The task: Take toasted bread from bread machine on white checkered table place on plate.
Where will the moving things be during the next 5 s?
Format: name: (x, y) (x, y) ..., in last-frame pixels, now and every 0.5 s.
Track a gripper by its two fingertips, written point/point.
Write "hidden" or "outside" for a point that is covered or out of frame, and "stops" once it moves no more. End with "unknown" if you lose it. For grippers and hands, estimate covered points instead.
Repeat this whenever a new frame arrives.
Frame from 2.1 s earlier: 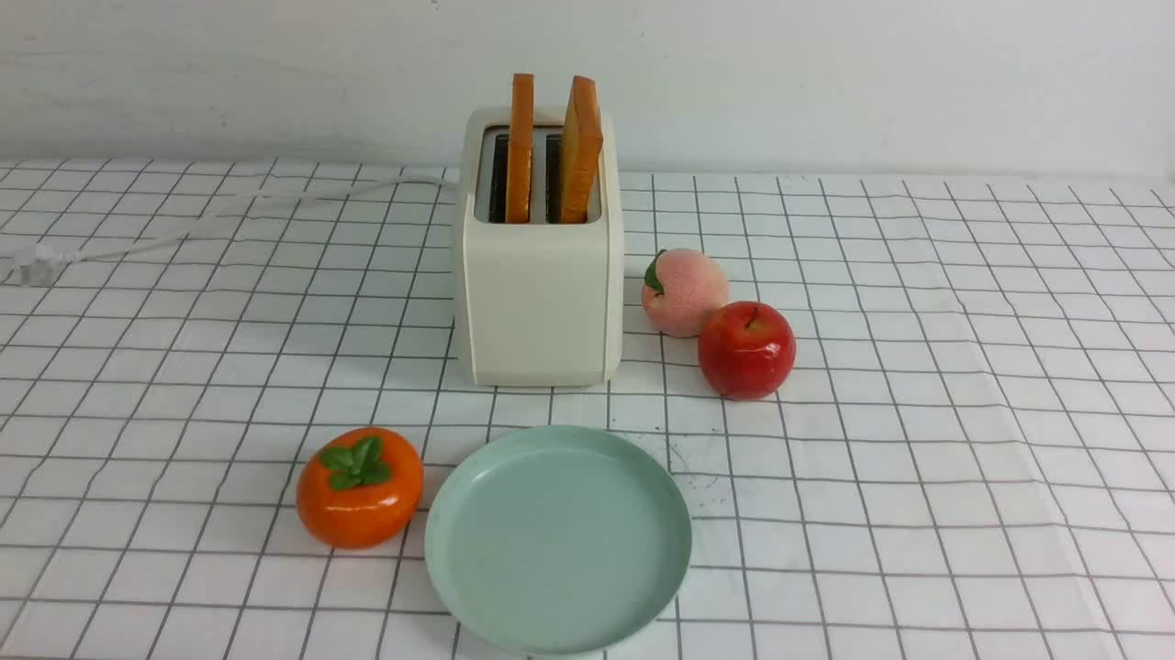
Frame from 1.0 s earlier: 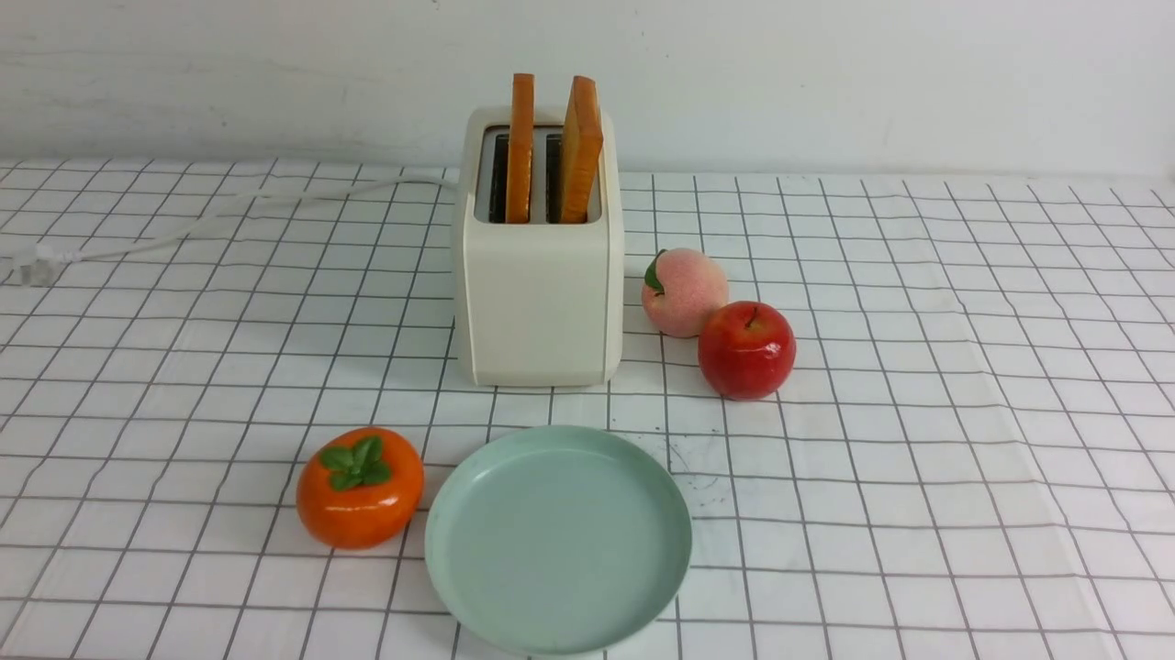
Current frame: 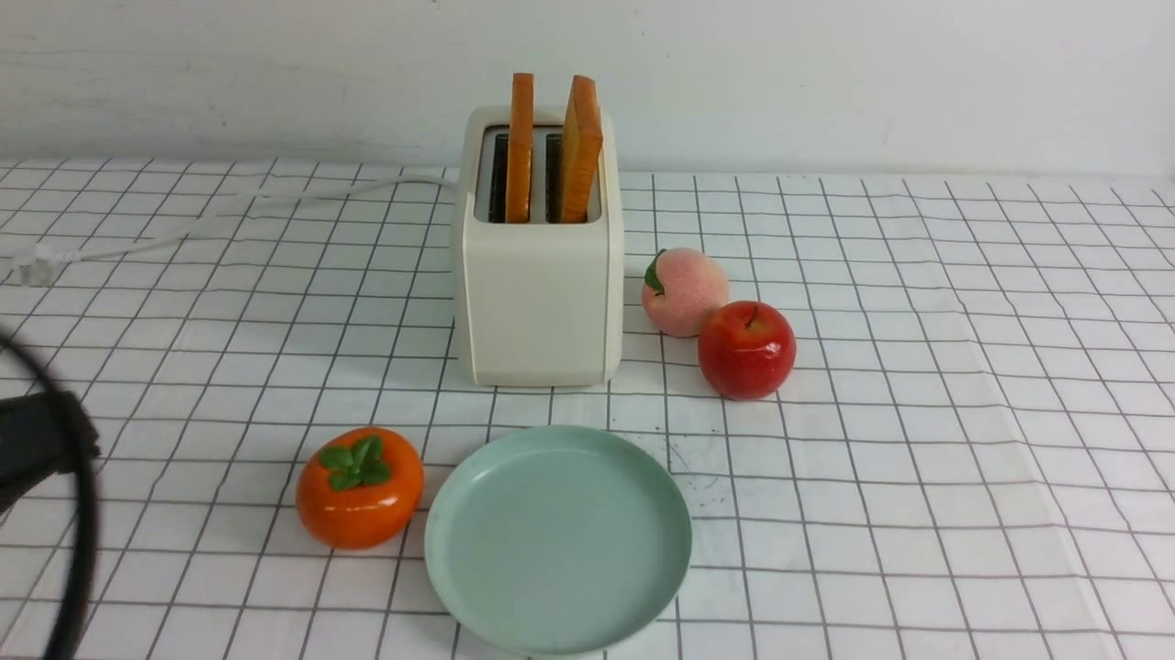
toasted bread slice: (520, 160) (520, 160) (520, 160) (518, 160) (517, 161) (509, 147) (427, 32) (433, 296) (531, 496) (589, 503) (567, 507)
robot's left gripper: (77, 428)/(77, 428) (395, 229)/(395, 229) (503, 73)/(531, 74) (493, 117)/(547, 121) (513, 156)/(537, 158) (503, 101)/(519, 102) outside (329, 251)/(353, 249) (540, 529)/(557, 529) (541, 470)/(554, 466) (531, 495)/(544, 491)

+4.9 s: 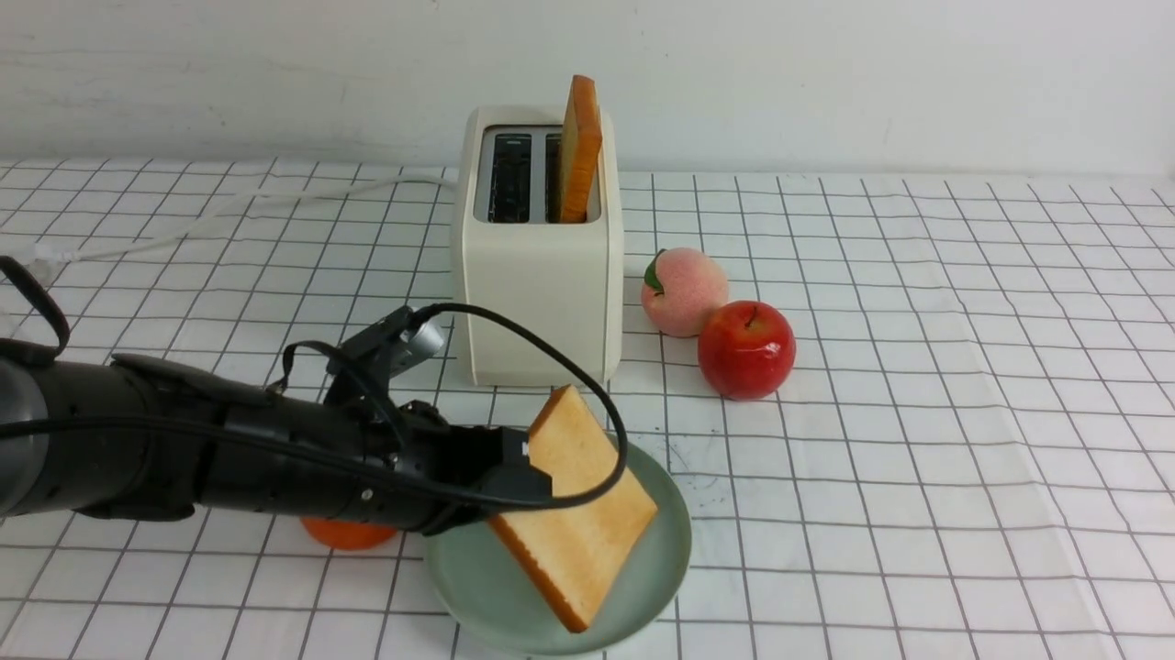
toasted bread slice: (569, 508) (561, 506) (557, 517) (551, 535) stops
robot's left gripper: (535, 499)/(547, 495) (511, 499)/(557, 486) (477, 430)/(531, 431) (460, 276)/(465, 277) (145, 318)/(145, 318) (64, 459)/(64, 459) stops
robot's right gripper: outside outside outside outside outside outside (1094, 501)/(1106, 501) (811, 334)/(823, 332) (613, 174)/(672, 185) (573, 150)/(644, 165) (550, 152)/(619, 153)

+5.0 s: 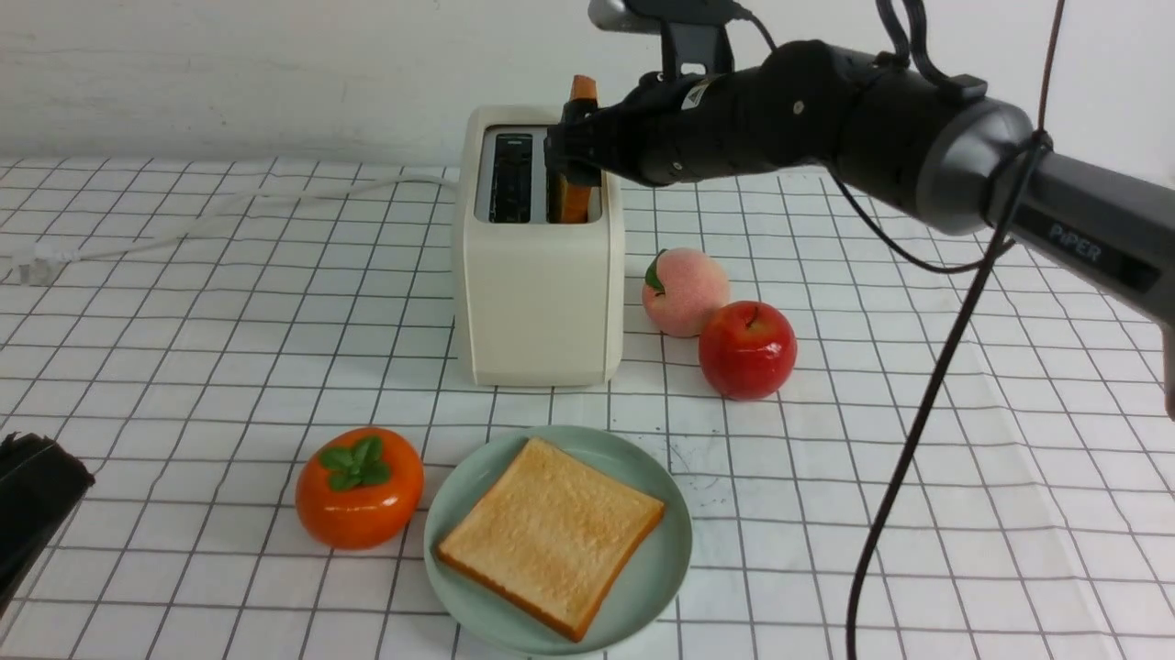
toasted bread slice: (580, 160) (579, 158) (577, 156) (585, 128) (599, 81) (643, 260) (583, 474) (554, 466) (525, 458) (530, 479) (538, 497)
robot's right gripper: (550, 152)/(619, 153) (567, 150)/(600, 151) (575, 150)/(592, 151) (575, 141)/(593, 142) (604, 19)/(624, 19) (760, 266)/(781, 263) (567, 411)/(581, 415) (559, 428)/(572, 431) (562, 427)/(576, 430) (568, 460)/(582, 462) (565, 474)/(614, 473)

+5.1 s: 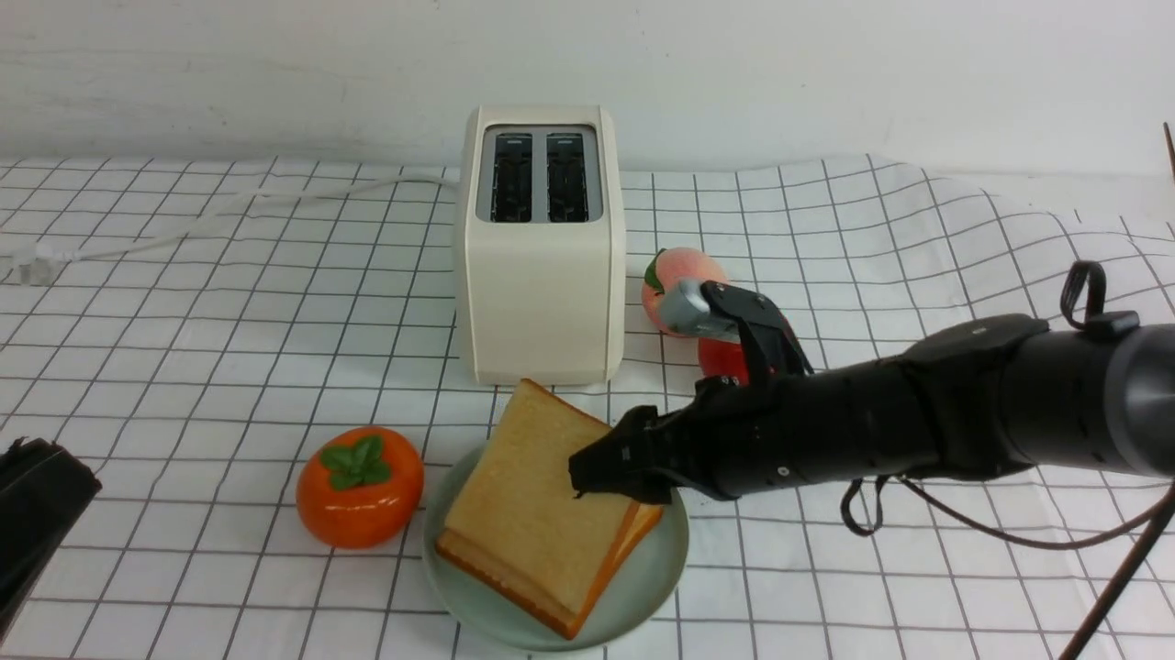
toasted bread slice: (540, 499) (552, 507) (565, 515) stops
robot's left gripper: (66, 461)/(72, 464) (65, 461)/(72, 464) (67, 460)/(67, 460) (90, 477)/(90, 477) (90, 478)/(90, 478) (90, 478)/(90, 478) (90, 477)/(90, 477) (88, 476)/(88, 476) (88, 476)/(89, 477) (57, 519)/(57, 519) outside
robot's right gripper: (572, 473)/(625, 473) (677, 447)/(731, 448) (1000, 463)/(1001, 463) outside outside outside outside stops

